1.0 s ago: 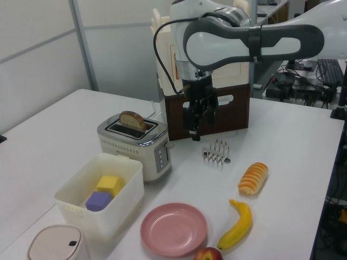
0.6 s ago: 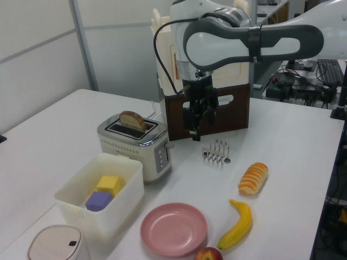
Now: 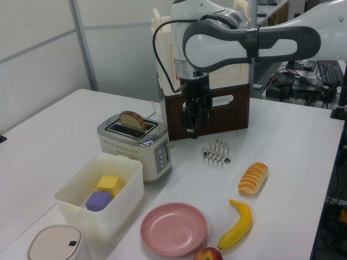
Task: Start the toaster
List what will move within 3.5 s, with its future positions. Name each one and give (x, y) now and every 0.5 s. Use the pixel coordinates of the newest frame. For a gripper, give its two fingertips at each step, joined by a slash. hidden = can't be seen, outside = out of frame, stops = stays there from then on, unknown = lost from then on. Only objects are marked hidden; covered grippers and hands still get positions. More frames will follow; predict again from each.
toaster lever: (170, 145) (170, 145) (170, 145) (171, 154) (171, 153) (170, 145) stops
gripper: (204, 125)/(194, 137) (185, 126)/(185, 126) (177, 134)/(177, 134) (175, 151)/(175, 151) (174, 153)/(174, 153) (184, 132)/(184, 132) (203, 124)/(198, 131) (211, 121)/(197, 136)

